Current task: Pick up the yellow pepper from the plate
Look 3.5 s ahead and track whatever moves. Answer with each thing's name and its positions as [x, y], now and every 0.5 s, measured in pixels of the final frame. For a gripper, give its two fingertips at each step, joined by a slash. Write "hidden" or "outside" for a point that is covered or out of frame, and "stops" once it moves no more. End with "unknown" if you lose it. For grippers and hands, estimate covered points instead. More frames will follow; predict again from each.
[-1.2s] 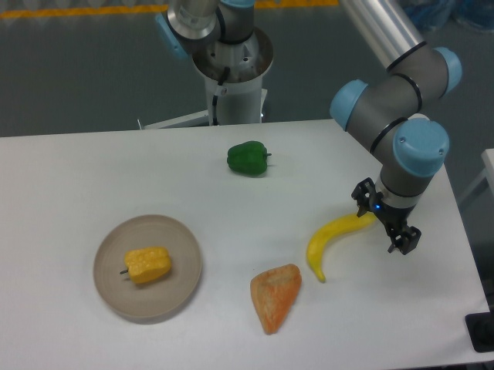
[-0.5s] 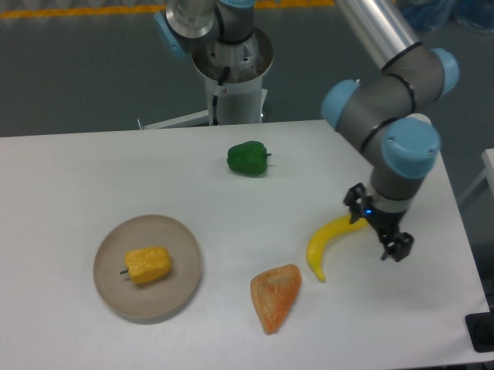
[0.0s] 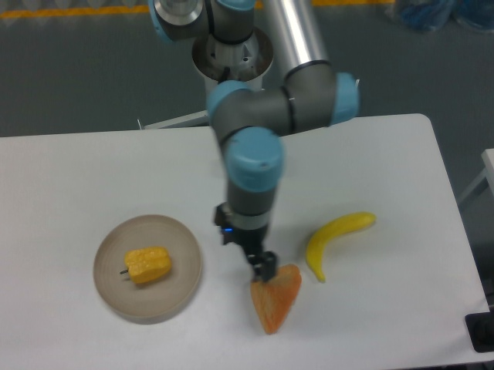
yellow pepper: [147, 264] [147, 264] [146, 266] [157, 269] [232, 254] [324, 228] [368, 220] [378, 222]
gripper: [274, 275]/[244, 242] [181, 282]/[162, 246] [165, 278]/[149, 243] [160, 275]/[154, 263] [242, 258]/[232, 247] [356, 223]/[344, 213] [386, 218]/[376, 208] [394, 222]/[386, 214]

